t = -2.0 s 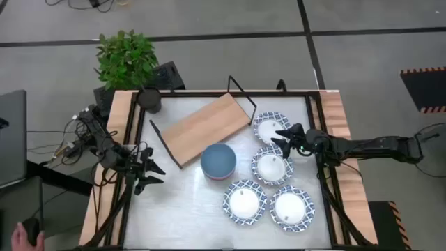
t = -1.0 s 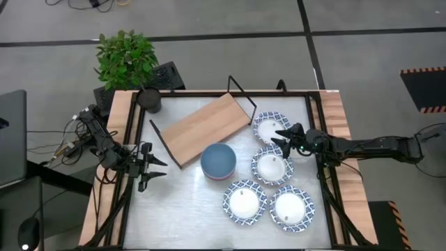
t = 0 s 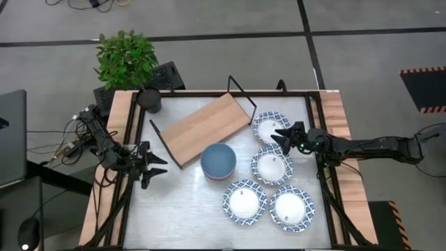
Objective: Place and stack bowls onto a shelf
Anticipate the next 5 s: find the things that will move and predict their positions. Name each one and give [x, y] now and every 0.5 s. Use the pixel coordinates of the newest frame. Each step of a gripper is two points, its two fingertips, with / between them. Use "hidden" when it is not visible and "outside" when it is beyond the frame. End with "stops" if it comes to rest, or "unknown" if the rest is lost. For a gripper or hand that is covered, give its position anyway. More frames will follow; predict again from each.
robot's left gripper: [167, 164]/[167, 170] [166, 160]/[166, 167] [163, 152]/[162, 159] [161, 137]/[162, 140] [161, 137]/[162, 140] [160, 137]/[160, 140] [152, 136]/[149, 140] [152, 136]/[151, 140] [154, 133]/[154, 138] [153, 130]/[154, 135] [152, 129]/[154, 134]
robot's right gripper: [271, 135]/[275, 130] [276, 121]/[277, 117] [276, 121]/[278, 116] [273, 118]/[279, 111] [277, 121]/[285, 117] [283, 120]/[292, 119] [279, 113]/[288, 109] [289, 118]/[298, 116] [284, 128]/[294, 128] stops

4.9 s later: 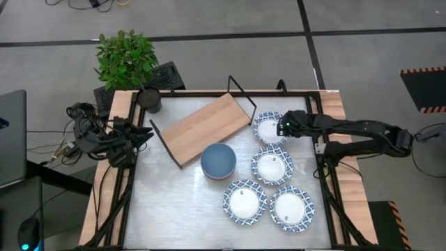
blue-and-white patterned paper bowl: [272, 128] [272, 128] [273, 108] [275, 89] [262, 84] [229, 101] [195, 119] [187, 128] [186, 135] stops
robot's right gripper: [284, 130]/[294, 130] [283, 131]/[289, 131] [285, 128]/[285, 128] [293, 105]/[293, 105] [274, 88]/[274, 88] [228, 98]/[228, 98] [204, 112]/[205, 112] [199, 126]/[199, 126] [198, 128]/[200, 127] [196, 121]/[202, 118] [223, 112]/[229, 105]

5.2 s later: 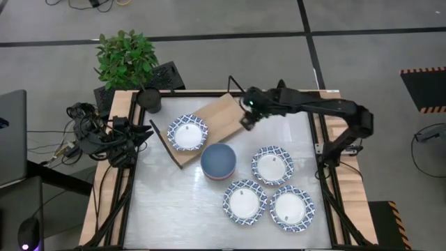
blue-and-white patterned paper bowl: [272, 165] [272, 165] [272, 165] [272, 163] [268, 156] [248, 141] [220, 122] [198, 115] [188, 124] [187, 128] [187, 130]
robot's right gripper: [247, 116]/[253, 109] [277, 143]/[284, 137] [280, 150]/[288, 144] [280, 154]/[286, 150] [282, 150]/[282, 150] [272, 117]/[273, 117] [237, 96]/[237, 96] [206, 108]/[206, 108] [201, 114]/[201, 114] [198, 120]/[198, 120] [196, 121]/[199, 119]

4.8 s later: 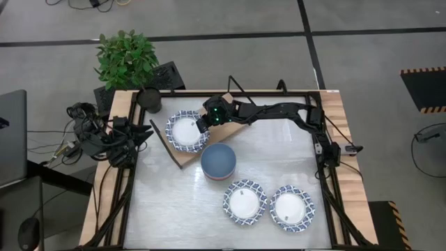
blue-and-white patterned paper bowl: [292, 208] [292, 208] [292, 208] [292, 208] [292, 208] [289, 201] [282, 181] [275, 162] [255, 138] [216, 106] [195, 114]
robot's right gripper: [197, 121]/[198, 120] [193, 115]/[199, 111] [231, 121]/[236, 114] [278, 156]/[285, 149] [287, 191]/[293, 183] [292, 191]/[298, 185] [296, 185]/[296, 185] [295, 161]/[296, 161] [271, 120]/[271, 120] [227, 88]/[228, 88] [202, 106]/[202, 106]

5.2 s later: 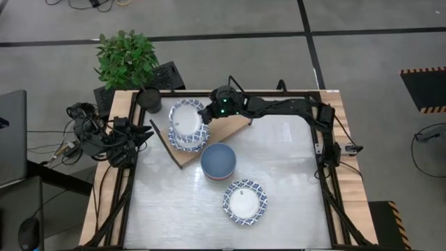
blue-and-white patterned paper bowl: [188, 121] [190, 127] [190, 130] stops
blue-and-white patterned paper bowl: [245, 202] [245, 202] [245, 202] [245, 202] [245, 202] [245, 202] [245, 202] [245, 202] [246, 200] [250, 195] [240, 142]
robot's right gripper: [198, 112]/[198, 112] [200, 119]/[201, 119] [197, 119]/[201, 116] [196, 108]/[201, 104] [235, 137]/[240, 129] [250, 164]/[255, 154] [262, 183]/[267, 172] [258, 190]/[264, 181] [258, 193]/[262, 188] [261, 181]/[261, 181] [252, 132]/[252, 132]

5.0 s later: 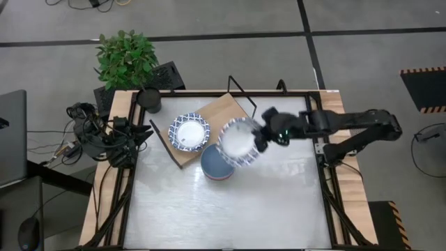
blue-and-white patterned paper bowl: [240, 142] [206, 116] [188, 121] [187, 125] [188, 126] [188, 130] stops
robot's right gripper: [252, 132]/[252, 132] [216, 109]/[216, 109] [198, 116]/[198, 116] [200, 119]/[200, 119] [199, 120]/[199, 120] [196, 121]/[199, 119] [200, 124]/[206, 121] [205, 118]/[212, 114] [221, 120]/[226, 115] [232, 139]/[236, 131] [226, 152]/[230, 144]

